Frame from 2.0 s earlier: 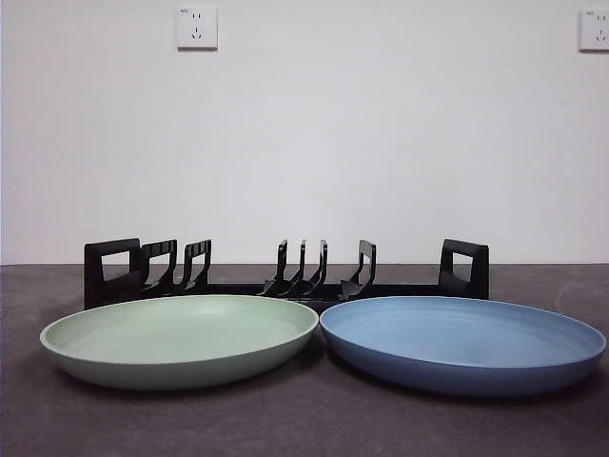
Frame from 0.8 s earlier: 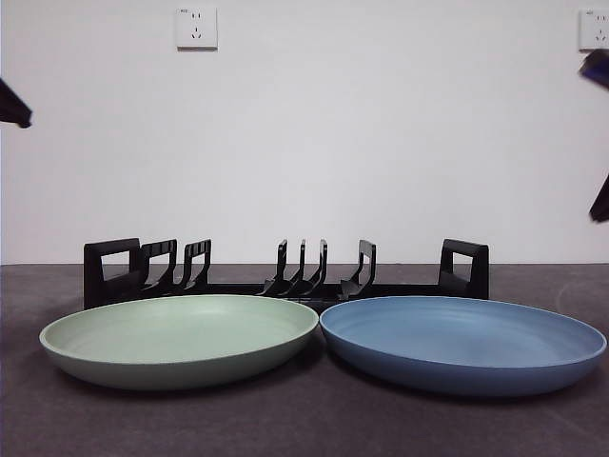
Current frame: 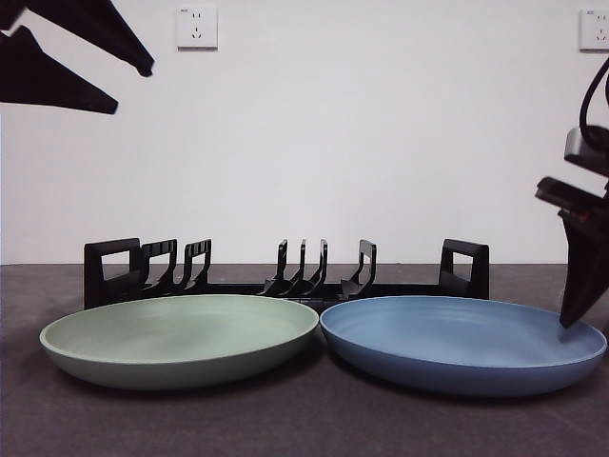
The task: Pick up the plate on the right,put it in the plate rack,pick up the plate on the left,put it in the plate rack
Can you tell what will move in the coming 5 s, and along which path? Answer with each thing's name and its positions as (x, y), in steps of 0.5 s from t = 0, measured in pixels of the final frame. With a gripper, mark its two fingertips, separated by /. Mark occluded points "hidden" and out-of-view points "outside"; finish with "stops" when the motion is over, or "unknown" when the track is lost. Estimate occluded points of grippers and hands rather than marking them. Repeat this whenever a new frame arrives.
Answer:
blue plate: (462, 345) (470, 345) (445, 247) (368, 177) (362, 187) (304, 152) (241, 85) (201, 99) (181, 145) (176, 191) (175, 209)
left gripper: (149, 72)/(115, 109) (175, 88)/(140, 122) (231, 101)/(205, 137) (268, 163)/(249, 210) (272, 202)/(266, 233) (289, 167)/(289, 182) (264, 51)/(264, 61) (211, 43)/(211, 51) (187, 81)/(187, 89) (185, 128)/(185, 136) (185, 149)/(184, 158)
right gripper: (564, 325)/(607, 345) (571, 341)/(588, 351) (551, 241)/(566, 248) (484, 171)/(499, 178) (479, 154)/(495, 165) (434, 79)/(476, 113) (478, 0)/(515, 14) (477, 0)/(515, 15) (477, 0)/(517, 20) (477, 0)/(518, 23) (475, 5)/(516, 30)

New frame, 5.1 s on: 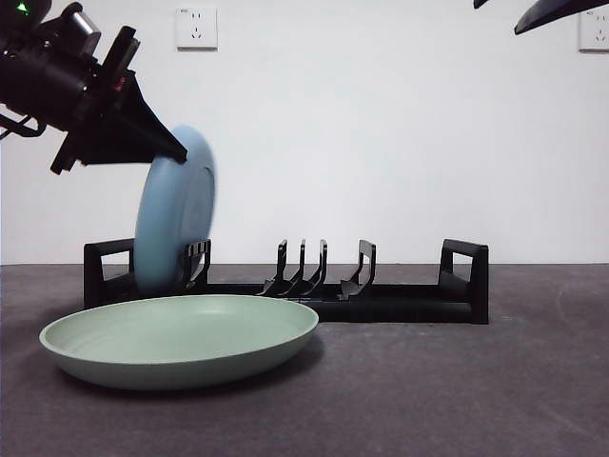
green plate: (179, 341) (179, 341) (179, 341) (179, 341) (185, 327) (217, 215) (265, 185) (292, 172) (341, 154) (387, 133) (388, 99)
left gripper: (185, 151)/(184, 160) (195, 110)/(174, 148) outside outside outside outside (255, 68)/(239, 101) (293, 184)/(280, 229) (337, 163)/(333, 186) (401, 114)/(397, 128) (411, 46)/(409, 57)
right gripper: (475, 7)/(516, 32) (444, 26)/(480, 58) (335, 175)/(376, 207) (301, 321)/(343, 344) (311, 329)/(322, 334) (343, 229)/(355, 234) (384, 195)/(395, 200) (407, 167)/(419, 173) (440, 98)/(458, 108) (452, 9)/(493, 49) outside

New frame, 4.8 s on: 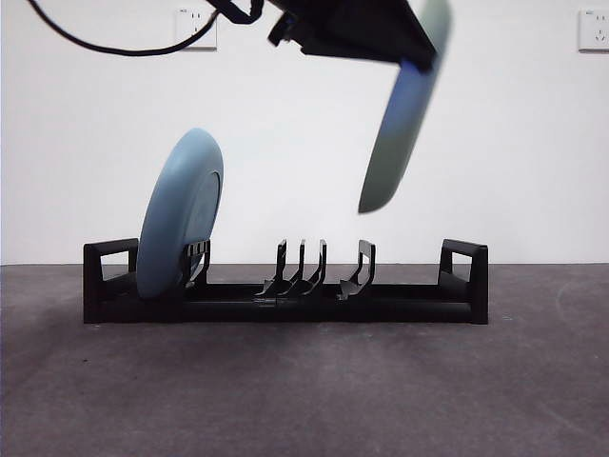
green plate: (405, 103) (367, 94) (346, 108) (348, 177) (345, 201) (353, 215) (362, 218) stops
left gripper: (433, 54)/(429, 67) (385, 35)/(383, 45) (357, 47)/(356, 56) (364, 120)/(362, 128) (364, 150)/(362, 159) (367, 166)/(349, 180) (343, 76)/(312, 98) outside (2, 25)/(0, 62) outside outside

